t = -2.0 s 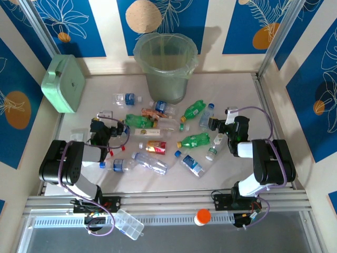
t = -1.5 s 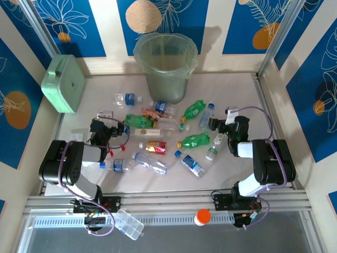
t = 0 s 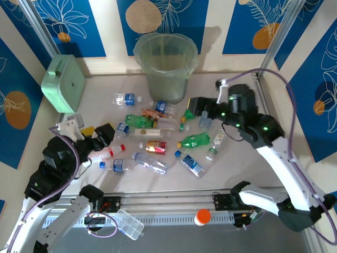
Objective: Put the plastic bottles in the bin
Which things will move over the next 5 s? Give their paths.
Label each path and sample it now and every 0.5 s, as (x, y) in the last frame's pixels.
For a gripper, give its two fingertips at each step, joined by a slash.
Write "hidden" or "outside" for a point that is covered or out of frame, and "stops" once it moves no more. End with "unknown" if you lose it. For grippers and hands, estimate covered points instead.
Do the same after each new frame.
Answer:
clear bottle with green and white label: (216, 144) (216, 144) (216, 144) (218, 142) (208, 126) (191, 76) (178, 39) hidden hidden hidden hidden
robot's left gripper: (95, 126)/(112, 122) (103, 133)/(122, 131) (108, 130)/(127, 130) (110, 130)/(128, 130) (119, 124)/(136, 125) (127, 100)/(146, 102) (130, 103)/(148, 107) (130, 102)/(148, 106) (128, 101)/(146, 104) (122, 104)/(140, 101) (101, 141)/(113, 125)
robot's right gripper: (192, 101)/(211, 102) (214, 133)/(232, 140) (214, 135)/(230, 142) (218, 136)/(226, 140) (211, 120)/(220, 123) (186, 65)/(195, 65) (176, 29)/(184, 30) (170, 48)/(179, 50) (169, 47)/(180, 50) (171, 39)/(186, 40) (187, 105)/(201, 106)

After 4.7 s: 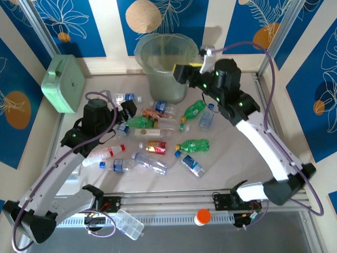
clear bottle with blue cap and label: (118, 166) (118, 166) (118, 166) (118, 166) (117, 167) (114, 162) (123, 150) (132, 138) (137, 131) (136, 131) (155, 106)
robot's left gripper: (115, 112)/(132, 104) (99, 159)/(108, 141) (102, 172)/(108, 155) (110, 173)/(115, 158) (112, 172)/(115, 161) (108, 165)/(112, 154) (129, 126)/(134, 124) (139, 122)/(140, 125) (137, 122)/(139, 126) (137, 122)/(138, 128) (114, 108)/(125, 115)
robot's right gripper: (176, 65)/(190, 65) (195, 109)/(209, 110) (201, 111)/(215, 112) (201, 112)/(215, 113) (201, 111)/(215, 113) (199, 110)/(212, 111) (169, 129)/(179, 120) (150, 143)/(151, 133) (140, 143)/(140, 136) (139, 141)/(140, 137) (150, 123)/(153, 119)

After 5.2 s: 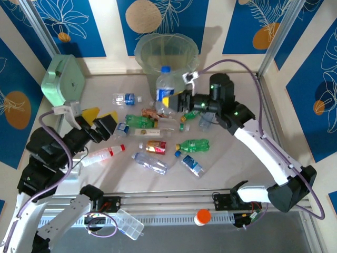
clear bottle with blue cap and label: (165, 92) (170, 67) (174, 44) (170, 63) hidden hidden hidden hidden hidden hidden hidden
robot's left gripper: (100, 108)/(116, 111) (108, 116)/(127, 118) (109, 119)/(129, 123) (107, 119)/(127, 121) (103, 118)/(124, 121) (101, 122)/(123, 123) (99, 135)/(118, 131) (99, 141)/(119, 140) (92, 149)/(107, 134) (93, 160)/(97, 140) (97, 162)/(100, 144)
robot's right gripper: (164, 100)/(169, 97) (180, 51)/(187, 52) (170, 53)/(177, 53) (164, 57)/(175, 56) (164, 54)/(176, 53) (165, 78)/(178, 74) (175, 124)/(186, 120) stops

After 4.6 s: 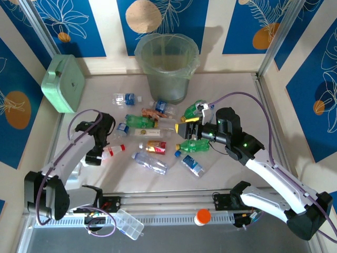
clear bottle with red cap: (102, 155) (102, 155) (100, 154) (97, 141) (123, 113) (134, 116) (146, 118) (154, 117) (158, 111) (179, 61) (184, 35)
robot's left gripper: (94, 160)/(98, 141) (99, 163)/(102, 146) (100, 158)/(102, 150) (99, 144)/(104, 136) (127, 111)/(132, 111) (149, 112)/(153, 119) (158, 117)/(160, 125) (158, 118)/(161, 128) (146, 107)/(155, 125) (120, 99)/(139, 109) (119, 106)/(138, 114)
robot's right gripper: (177, 125)/(187, 121) (175, 125)/(185, 122) (175, 125)/(185, 122) (172, 128)/(183, 125) (163, 123)/(175, 120) (160, 107)/(169, 98) (151, 104)/(153, 94) (149, 108)/(149, 103) (155, 99)/(157, 94) (181, 49)/(186, 48) (186, 22)/(193, 24)

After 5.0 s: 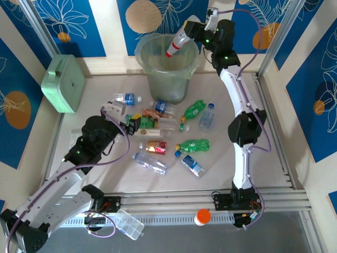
clear unlabelled bottle with white cap: (151, 163) (151, 163) (151, 163) (151, 163) (151, 163) (151, 163) (151, 163) (151, 163) (149, 162) (147, 161) (149, 137)
robot's left gripper: (119, 106)/(138, 114) (116, 106)/(136, 112) (114, 106)/(135, 111) (113, 105)/(134, 111) (112, 105)/(133, 111) (108, 105)/(129, 110) (97, 114)/(118, 113) (94, 133)/(115, 133) (91, 132)/(113, 133) (91, 131)/(112, 132) (96, 126)/(115, 131)
robot's right gripper: (186, 23)/(192, 24) (161, 48)/(169, 48) (158, 50)/(170, 49) (164, 31)/(178, 29) (161, 68)/(176, 62) (166, 126)/(180, 119) (157, 156)/(168, 147) (150, 170)/(159, 159) (149, 173)/(155, 161) (151, 171)/(155, 163) (149, 146)/(154, 139)

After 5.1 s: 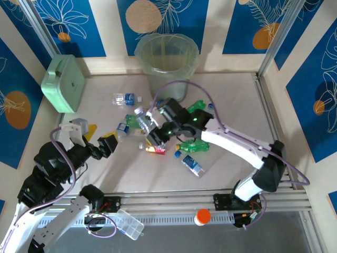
clear unlabelled bottle with white cap: (150, 129) (174, 67) (179, 33) (170, 46) (162, 64) hidden hidden hidden hidden hidden hidden
robot's left gripper: (98, 125)/(116, 131) (119, 129)/(136, 129) (118, 116)/(134, 118) (116, 116)/(133, 119) (116, 115)/(133, 118) (115, 115)/(132, 117) (111, 115)/(130, 117) (121, 124)/(137, 126) (124, 146)/(137, 134) (139, 154)/(150, 141) (148, 155)/(158, 142)
robot's right gripper: (150, 139)/(156, 132) (166, 76)/(175, 74) (171, 40)/(179, 41) (163, 53)/(171, 53) (160, 62)/(171, 60) (160, 53)/(172, 51) (161, 51)/(175, 47) (171, 111)/(183, 108) (183, 124)/(196, 123) (195, 123)/(208, 123) (198, 123)/(210, 124)

